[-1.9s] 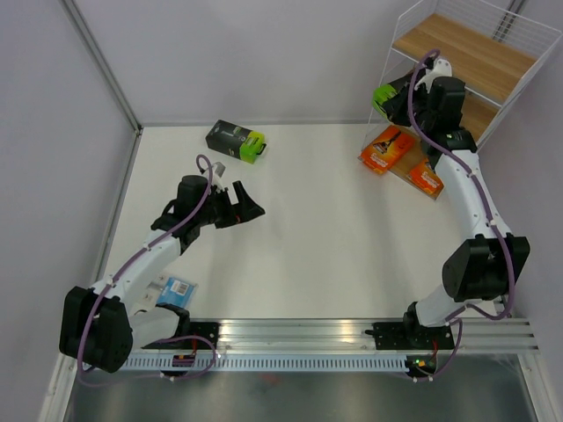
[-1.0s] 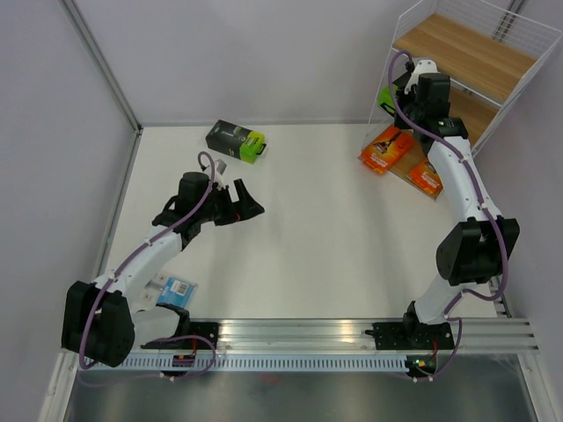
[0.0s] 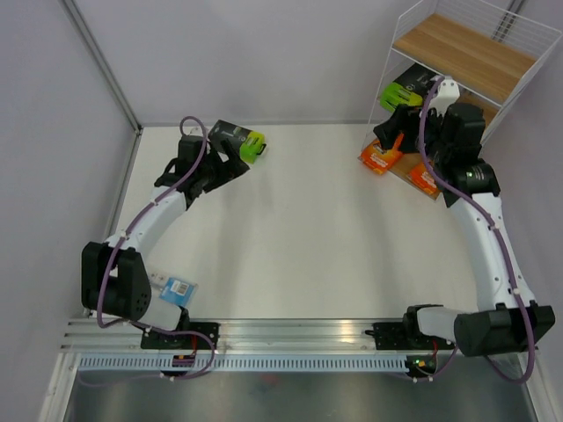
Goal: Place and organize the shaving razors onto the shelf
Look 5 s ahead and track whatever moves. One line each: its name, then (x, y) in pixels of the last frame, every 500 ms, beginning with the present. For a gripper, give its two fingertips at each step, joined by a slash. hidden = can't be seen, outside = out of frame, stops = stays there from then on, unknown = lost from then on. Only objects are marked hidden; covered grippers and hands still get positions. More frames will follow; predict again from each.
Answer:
robot's left gripper: (224, 180)/(247, 168) (219, 128)/(244, 122) (225, 133)/(249, 135) (230, 140)/(252, 148) (240, 145)/(259, 156) (258, 149)/(275, 159) (259, 153)/(276, 159) (263, 149)/(282, 155) (262, 151)/(282, 156) (261, 149)/(282, 154) (269, 153)/(280, 155)
robot's right gripper: (376, 129)/(401, 128) (347, 188)/(369, 191) (342, 182)/(362, 189) (335, 181)/(355, 189) (335, 180)/(356, 187) (337, 180)/(359, 187) (339, 184)/(361, 191) (339, 184)/(362, 191) (339, 186)/(362, 193) (338, 189)/(361, 196) (337, 192)/(360, 198)

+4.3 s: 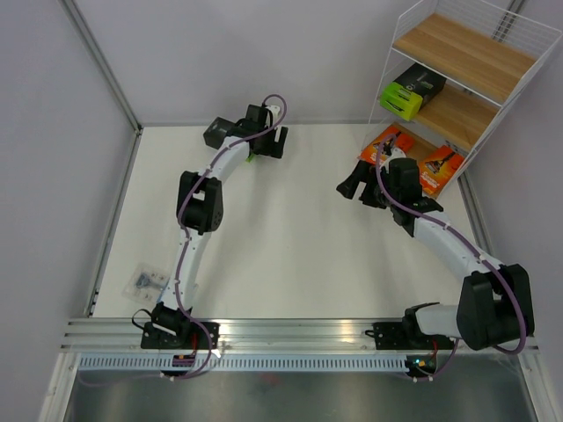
black and green razor box: (234, 139) (242, 140) (251, 147) (270, 178) (303, 242) (318, 256) (348, 258) (332, 246) (314, 235) (310, 232) (302, 231)
robot's left gripper: (261, 150)/(282, 155) (266, 150)/(280, 154) (276, 164)/(279, 164) (293, 199)/(293, 199) (328, 268)/(328, 268) (341, 264)/(341, 264) (334, 230)/(334, 230) (323, 222)/(323, 222) (313, 213)/(313, 213) (308, 211)/(308, 211) (299, 208)/(299, 208)
robot's right gripper: (339, 188)/(362, 194) (337, 192)/(360, 199) (340, 188)/(363, 195) (356, 200)/(381, 209) (383, 227)/(408, 242) (377, 240)/(400, 254) (363, 227)/(387, 230) (351, 234)/(370, 230) (348, 235)/(367, 228) (347, 234)/(366, 223) (336, 232)/(354, 220)

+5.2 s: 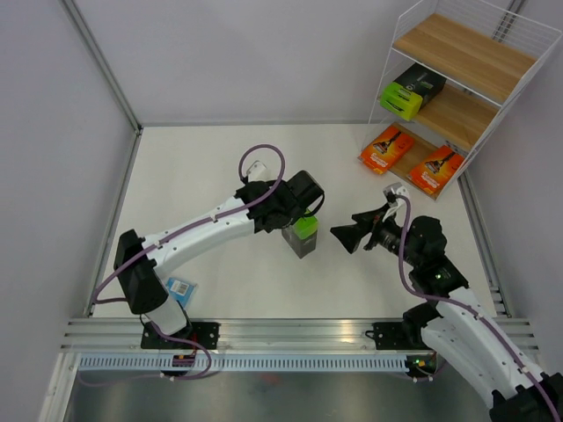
black and green razor box: (299, 231) (293, 223) (291, 221) (289, 219) (288, 218) (288, 218) (286, 217) (296, 215) (309, 211) (339, 202) (315, 218)
robot's left gripper: (297, 207)/(297, 207) (283, 193)/(283, 193) (282, 192)/(282, 192) (274, 193)/(274, 193) (273, 193)/(273, 193) (272, 193)/(272, 193) (271, 193)/(271, 193) (252, 198)/(270, 172) (231, 191)/(260, 180) (246, 181)/(275, 183) (251, 162)/(273, 189)
robot's right gripper: (331, 229)/(351, 216) (311, 232)/(331, 213) (295, 233)/(316, 212) (285, 226)/(306, 205) (280, 226)/(300, 205) (282, 237)/(301, 217) (285, 228)/(300, 215) (292, 232)/(305, 222) (301, 223)/(314, 219) (326, 214)/(340, 213) (306, 240)/(316, 228)

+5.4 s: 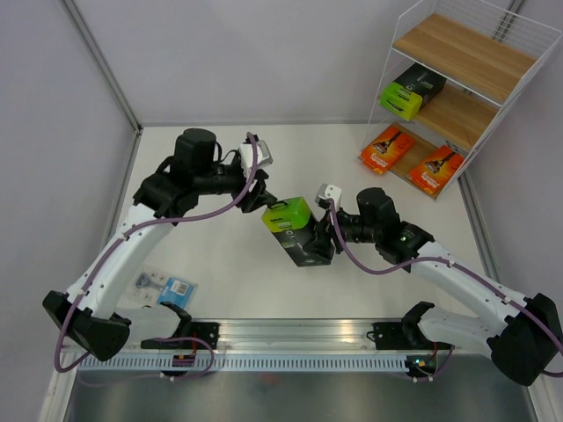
black and green razor box: (297, 231) (296, 232) (296, 234) (296, 235) (293, 232) (262, 215) (252, 190) (253, 187) (258, 189) (276, 196) (286, 198)
robot's left gripper: (269, 177)/(277, 198) (275, 193)/(277, 206) (276, 197)/(279, 211) (275, 203)/(276, 217) (278, 209)/(278, 209) (288, 184)/(288, 184) (260, 168)/(264, 169) (222, 167)/(242, 163) (241, 189)/(249, 185) (298, 225)/(305, 224) (270, 189)/(280, 186)
robot's right gripper: (304, 247)/(310, 232) (303, 249)/(308, 233) (303, 250)/(308, 234) (304, 250)/(308, 233) (303, 249)/(309, 229) (313, 237)/(333, 218) (307, 226)/(328, 218) (309, 228)/(330, 227) (313, 228)/(336, 231) (329, 226)/(352, 233) (340, 230)/(363, 240)

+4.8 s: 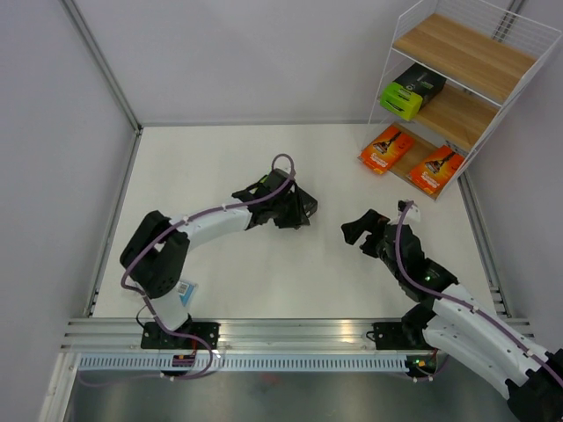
black and green razor box: (286, 197) (286, 199) (290, 202) (307, 213) (343, 236) (343, 236) (343, 236) (345, 236) (347, 235) (350, 233) (353, 233)
robot's left gripper: (299, 223)/(308, 222) (245, 167)/(256, 164) (258, 179)/(267, 176) (281, 201)/(289, 200) (314, 237)/(321, 235) (294, 228)/(301, 226) (302, 236)/(308, 234) (309, 239)/(314, 236) (316, 232)/(316, 232) (323, 220)/(323, 220) (327, 231)/(327, 231)
robot's right gripper: (343, 226)/(366, 236) (332, 233)/(356, 242) (327, 227)/(350, 236) (335, 223)/(358, 234) (348, 236)/(371, 248) (344, 242)/(366, 254) (343, 243)/(360, 258) (345, 243)/(362, 258) (342, 241)/(358, 257) (343, 239)/(350, 257) (345, 236)/(347, 258)

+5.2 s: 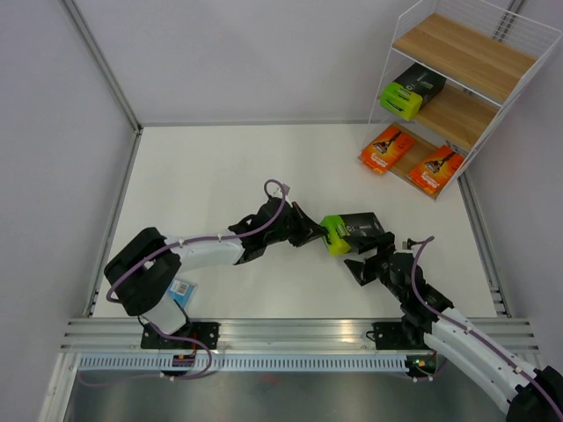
black and green razor box: (354, 233) (354, 233) (355, 231) (355, 232) (357, 234) (360, 232) (374, 199) (394, 161) (410, 147) (426, 135) (430, 131)
robot's left gripper: (327, 231)/(327, 231) (336, 235)/(336, 235) (339, 240)/(339, 240) (342, 244)/(342, 244) (344, 248)/(344, 248) (321, 247)/(338, 232) (255, 227)/(278, 216) (242, 226)/(267, 218) (243, 218)/(268, 210) (245, 218)/(270, 212) (242, 196)/(268, 196)
robot's right gripper: (344, 237)/(345, 259) (347, 231)/(346, 253) (345, 234)/(344, 256) (352, 233)/(349, 255) (351, 238)/(351, 252) (353, 242)/(357, 253) (360, 210)/(368, 221) (391, 164)/(399, 176) (405, 146)/(412, 160) (418, 143)/(424, 157) (421, 140)/(426, 155)

